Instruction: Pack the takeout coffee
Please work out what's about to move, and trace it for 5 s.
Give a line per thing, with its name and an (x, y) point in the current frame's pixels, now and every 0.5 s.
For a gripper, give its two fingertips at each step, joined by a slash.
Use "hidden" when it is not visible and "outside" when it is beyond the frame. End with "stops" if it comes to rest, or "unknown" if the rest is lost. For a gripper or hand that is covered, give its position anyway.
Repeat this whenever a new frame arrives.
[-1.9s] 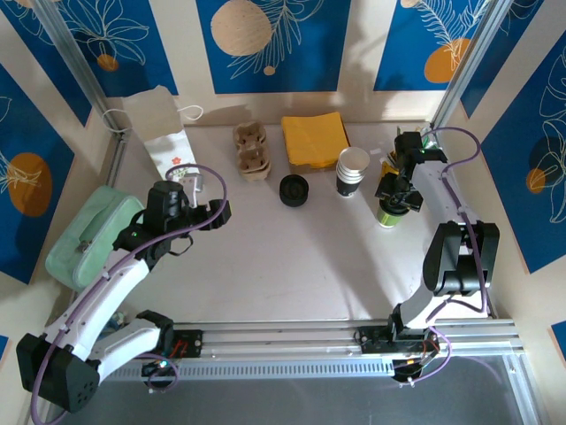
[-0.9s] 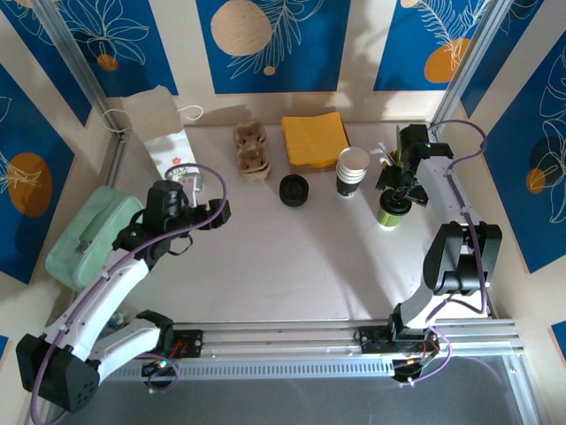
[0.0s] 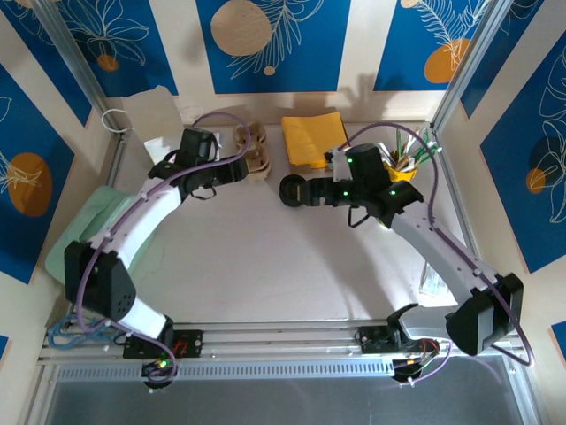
brown pulp cup carrier: (251, 147) (251, 147) (251, 147) (251, 147) (251, 147) (252, 147) (253, 145) (254, 144) (254, 141) (255, 139) (261, 163)
robot's left gripper: (223, 173)/(243, 168) (229, 165)/(247, 160) (230, 170)/(244, 166) (232, 167)/(244, 163) (235, 168)/(244, 165) (237, 166)/(244, 164) (239, 164)/(244, 162) (241, 159)/(244, 158) (243, 148)/(244, 148) (238, 142)/(239, 142) (237, 175)/(238, 175)
robot's right gripper: (303, 191)/(326, 189) (287, 205)/(308, 200) (285, 211)/(306, 206) (282, 213)/(303, 207) (282, 213)/(303, 207) (281, 214)/(303, 207) (282, 215)/(303, 209) (282, 214)/(304, 208) (282, 214)/(303, 207) (282, 208)/(303, 201) (283, 195)/(304, 185)

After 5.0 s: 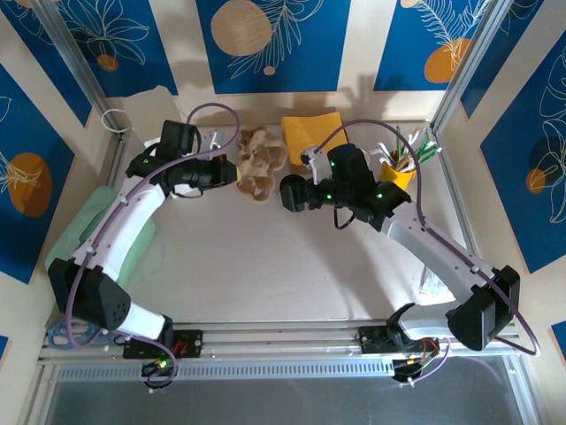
brown pulp cup carrier: (261, 163) (266, 199) (267, 207) (267, 210) (267, 211) (267, 211) (268, 210) (269, 209) (275, 210) (280, 213) (285, 215)
robot's left gripper: (237, 176)/(238, 176) (239, 206)/(239, 206) (240, 212)/(240, 211) (240, 214)/(240, 214) (240, 215)/(240, 215) (240, 215)/(241, 215) (241, 213)/(241, 213) (241, 212)/(242, 212) (218, 186)/(228, 184) (140, 140)/(157, 132) (125, 135)/(141, 127)
robot's right gripper: (283, 195)/(304, 185) (266, 202)/(287, 188) (263, 215)/(282, 199) (263, 214)/(280, 200) (263, 215)/(278, 202) (264, 217)/(276, 206) (265, 217)/(277, 207) (266, 215)/(276, 207) (275, 217)/(284, 211) (280, 221)/(289, 215) (285, 222)/(293, 216)

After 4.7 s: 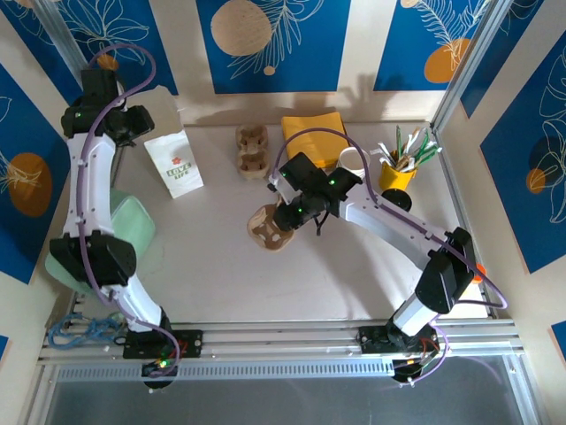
brown pulp cup carrier: (282, 214) (287, 215) (291, 216) (293, 216) (295, 217) (297, 217) (298, 216) (296, 208) (301, 202) (303, 196) (303, 193)
white paper bag: (164, 142) (164, 142) (164, 142) (164, 142) (164, 142) (175, 161) (188, 185) (211, 208) (227, 215) (240, 217) (249, 221)
robot's left gripper: (127, 132)/(145, 124) (126, 134)/(141, 127) (128, 127)/(136, 124) (132, 129)/(136, 127) (136, 130)/(137, 130) (144, 144)/(144, 144) (164, 170)/(164, 169) (190, 194)/(190, 194) (206, 207)/(207, 207) (222, 210)/(222, 210) (227, 211)/(227, 211)
robot's right gripper: (282, 222)/(290, 215) (287, 221)/(295, 215) (290, 222)/(298, 215) (292, 222)/(300, 216) (294, 222)/(302, 216) (295, 221)/(304, 216) (298, 222)/(306, 216) (296, 214)/(305, 208) (302, 207)/(311, 200) (306, 200)/(315, 193) (307, 196)/(316, 189)

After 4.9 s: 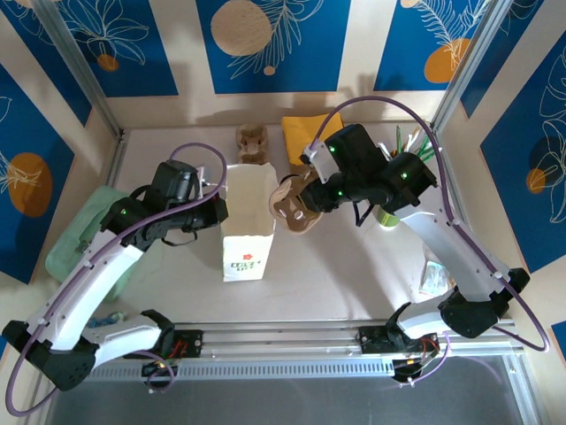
brown pulp cup carrier: (303, 194) (301, 190) (299, 187) (286, 174) (265, 176) (252, 188) (243, 204) (242, 217) (246, 226) (252, 233) (254, 235)
white paper bag: (248, 220) (253, 221) (259, 222) (257, 223) (246, 228) (241, 229) (241, 229) (241, 229) (245, 233) (250, 239) (251, 241)
robot's left gripper: (226, 211)/(226, 211) (232, 209)/(232, 209) (237, 209)/(237, 209) (231, 212)/(234, 211) (214, 213)/(222, 211) (198, 212)/(210, 209) (182, 211)/(194, 207) (184, 217)/(195, 212) (203, 215)/(212, 210) (218, 205)/(224, 202) (219, 205)/(226, 200)
robot's right gripper: (307, 196)/(316, 190) (305, 191)/(314, 184) (303, 189)/(312, 182) (292, 176)/(301, 168) (271, 180)/(278, 169) (260, 184)/(266, 172) (245, 189)/(248, 176) (244, 210)/(245, 198) (246, 227)/(247, 215) (255, 234)/(257, 223) (256, 236)/(258, 226)

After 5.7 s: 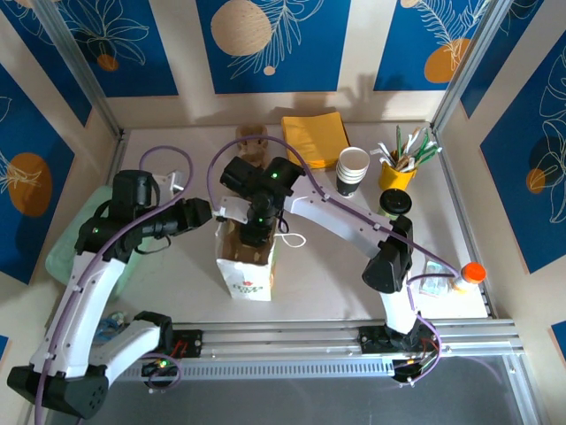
brown pulp cup carrier: (249, 237) (249, 238) (249, 238) (251, 238) (253, 238) (254, 238) (255, 240) (255, 243) (255, 246) (256, 249) (256, 252)
white paper bag: (247, 243) (247, 243) (247, 243) (249, 240) (251, 238) (252, 236) (253, 235) stops
robot's left gripper: (204, 215)/(213, 211) (205, 222)/(213, 221) (212, 229)/(220, 230) (217, 227)/(221, 227) (217, 222)/(217, 222) (221, 219)/(221, 219) (223, 217)/(223, 217) stops
robot's right gripper: (252, 240)/(255, 230) (251, 240)/(254, 231) (252, 241)/(255, 232) (254, 240)/(257, 231) (258, 241)/(261, 232) (259, 242)/(262, 233) (263, 246)/(265, 237) (264, 250)/(267, 242) (264, 253)/(267, 245) (265, 256)/(268, 248) (267, 260)/(269, 252)

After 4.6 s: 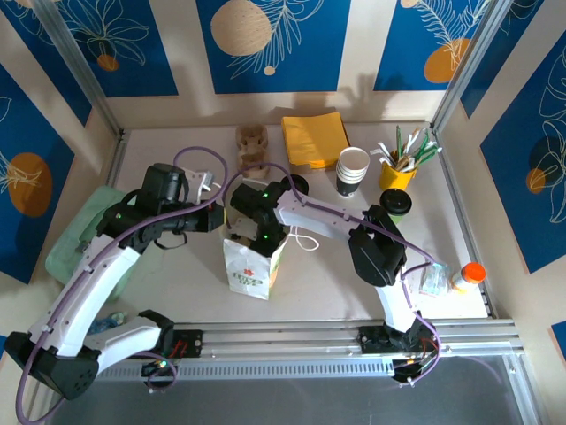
robot's right gripper: (266, 257)/(269, 249) (267, 261)/(270, 253) (268, 264)/(271, 256) (268, 265)/(271, 256) (265, 263)/(270, 249) (262, 258)/(269, 241) (261, 253)/(268, 236) (259, 248)/(266, 232) (262, 243)/(267, 232) stops

